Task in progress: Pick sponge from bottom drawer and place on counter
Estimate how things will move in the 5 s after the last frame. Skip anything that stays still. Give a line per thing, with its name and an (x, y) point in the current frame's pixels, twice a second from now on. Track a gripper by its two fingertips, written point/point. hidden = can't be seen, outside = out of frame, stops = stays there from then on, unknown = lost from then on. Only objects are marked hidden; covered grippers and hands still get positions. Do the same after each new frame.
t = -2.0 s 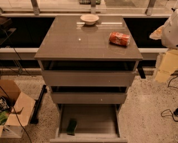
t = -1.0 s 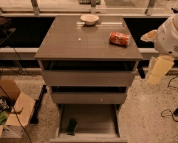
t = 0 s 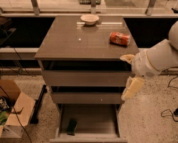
robot gripper: (120, 58)/(123, 99) (120, 58)/(122, 99) (114, 64)/(117, 104) (108, 75)/(110, 113) (103, 85)/(103, 121) (101, 92)/(99, 126) (101, 93)/(98, 126) (95, 99)/(92, 130) (90, 103)/(85, 132) (86, 105)/(82, 132) (85, 108)/(80, 132)

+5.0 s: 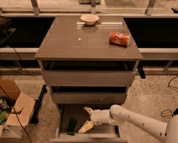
robot gripper: (85, 108)/(80, 132) (83, 108)/(78, 132) (80, 107)/(75, 130) (77, 109)/(71, 132) (75, 111)/(69, 133) (74, 113)/(68, 134) (76, 114)/(69, 134) (76, 115)/(69, 135) (76, 117)/(68, 136) (74, 120)/(67, 136) (71, 122)/(65, 135)

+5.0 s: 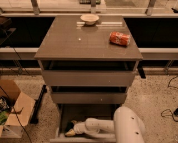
green and yellow sponge: (70, 129) (70, 129) (70, 130) (74, 123) (79, 118) (82, 112) (85, 104) (82, 90) (80, 77) (81, 72) (83, 58)
robot gripper: (71, 122)/(65, 135) (71, 121)/(65, 134) (68, 122)/(69, 127) (74, 117)/(75, 121) (79, 112)/(80, 116) (84, 108)/(84, 112) (87, 99)/(87, 103) (84, 85)/(84, 90) (82, 71)/(81, 76) (83, 66)/(82, 71) (83, 53)/(83, 58)

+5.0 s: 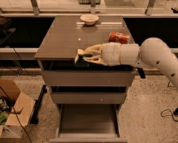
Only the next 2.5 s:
green and yellow sponge: (83, 58) (81, 46) (80, 33) (80, 30) (81, 30) (82, 31)
robot gripper: (83, 53)/(83, 58) (81, 39)/(81, 45) (80, 26)/(79, 33) (80, 22)/(79, 29) (80, 22)/(80, 29) (81, 22)/(80, 30)

